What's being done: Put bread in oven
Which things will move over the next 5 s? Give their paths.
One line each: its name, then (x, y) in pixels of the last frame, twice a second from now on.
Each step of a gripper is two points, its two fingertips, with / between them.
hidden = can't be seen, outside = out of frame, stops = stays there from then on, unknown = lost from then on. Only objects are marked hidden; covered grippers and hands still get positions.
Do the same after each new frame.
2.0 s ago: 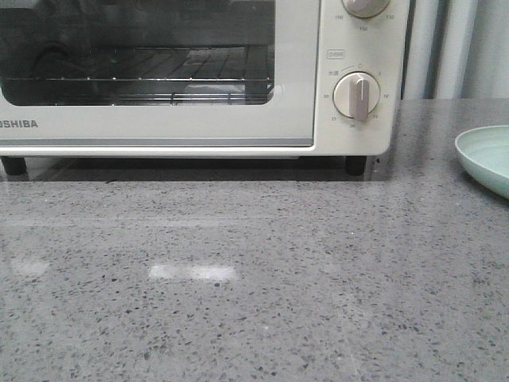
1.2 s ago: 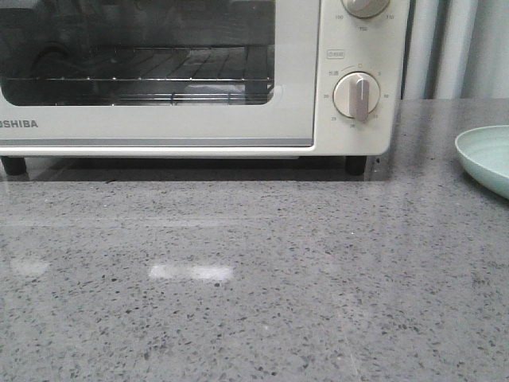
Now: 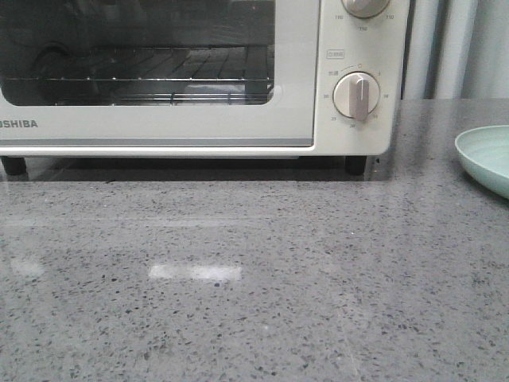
oven door with glass window: (158, 72) (158, 72) (158, 72) (158, 72) (158, 72) (158, 72) (158, 73) (158, 107) (156, 190) (156, 209) (156, 209)

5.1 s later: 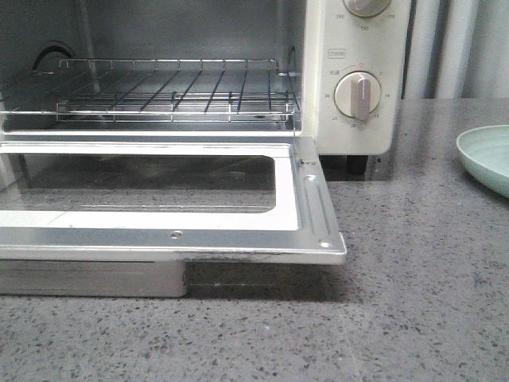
golden croissant bread: hidden hidden hidden hidden (495, 8) (454, 16) (296, 16) (208, 23) (188, 37) (200, 68) (200, 71)
black robot gripper: outside outside outside outside outside outside outside outside (196, 12)/(199, 22) (183, 29)/(192, 11) (163, 4)/(169, 1)

